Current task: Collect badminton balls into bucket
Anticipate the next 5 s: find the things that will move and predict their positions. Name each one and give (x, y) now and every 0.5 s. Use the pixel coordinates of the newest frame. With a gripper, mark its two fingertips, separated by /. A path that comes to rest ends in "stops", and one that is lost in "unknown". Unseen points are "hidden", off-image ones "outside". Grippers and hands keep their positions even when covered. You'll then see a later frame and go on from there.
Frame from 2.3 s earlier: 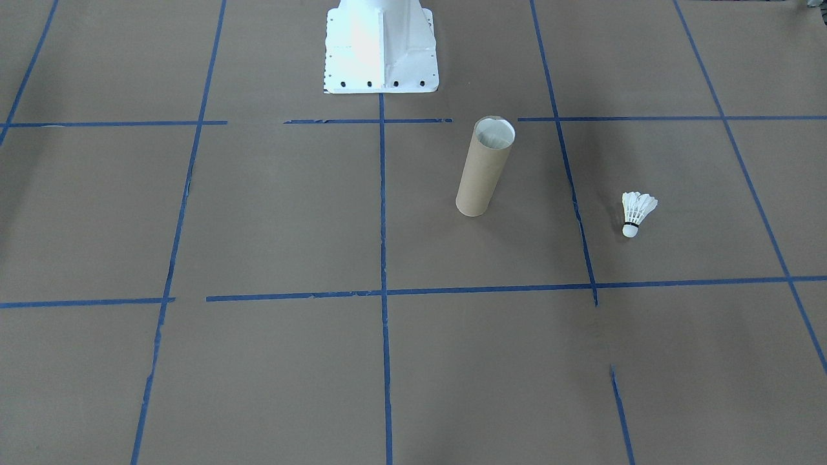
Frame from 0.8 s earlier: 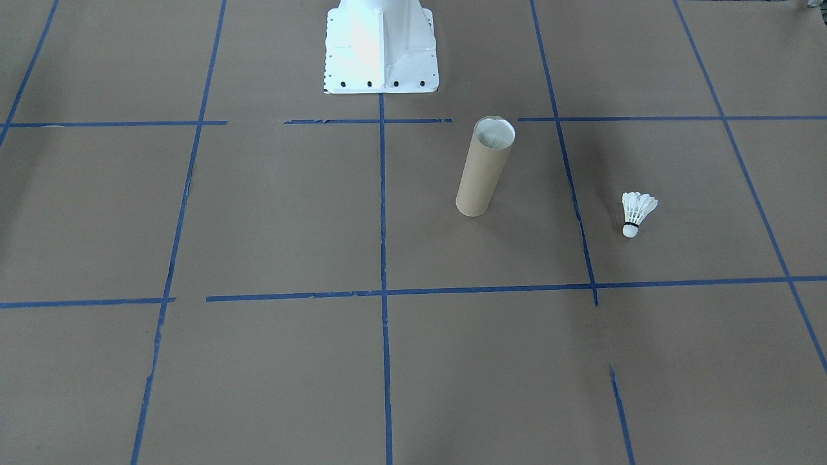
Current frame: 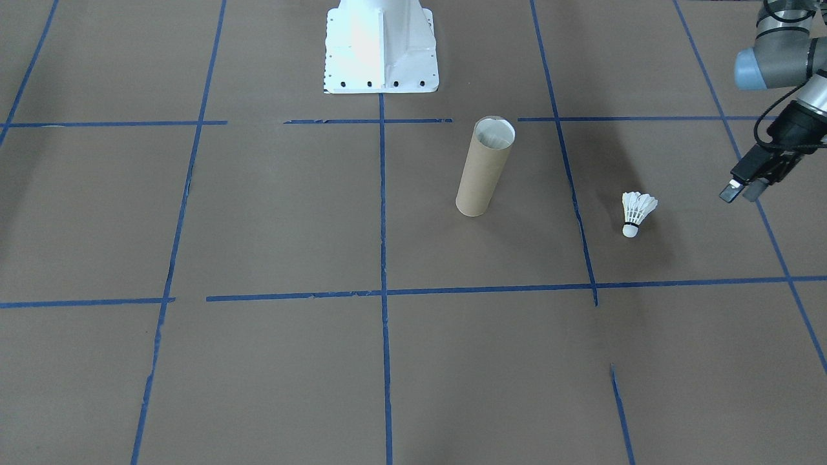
white badminton shuttlecock: (636, 212) (636, 212) (636, 211) (637, 210) (635, 197) (632, 178) (627, 162) (621, 151) (616, 140) (607, 128) (588, 110)
black robot gripper: (725, 198)/(748, 198) (675, 197)/(690, 201) (639, 196)/(648, 203) (637, 195)/(643, 199) (634, 184)/(639, 186) (630, 165)/(635, 167) (625, 148)/(631, 151) (618, 136)/(623, 139) (610, 124)/(616, 127) (599, 111)/(604, 113) (575, 94)/(580, 96)

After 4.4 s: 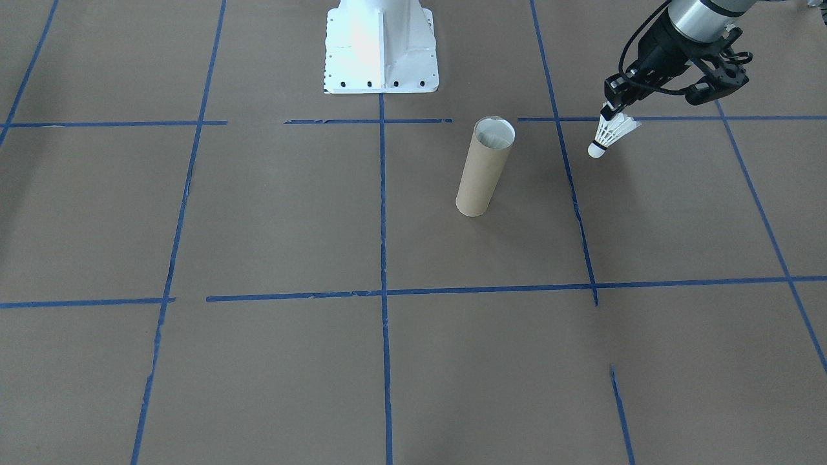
white badminton shuttlecock: (611, 132) (592, 114) (569, 103) (536, 105) (512, 110) (504, 117) (499, 124) (496, 130) stops
black robot gripper: (605, 115)/(610, 118) (580, 98)/(586, 100) (554, 88)/(559, 89) (521, 92)/(527, 94) (497, 98)/(504, 100) (492, 106)/(498, 108) (485, 113)/(496, 115) (477, 121)/(495, 121) (475, 129)/(500, 127) (551, 142)/(578, 136) (663, 165)/(690, 160)

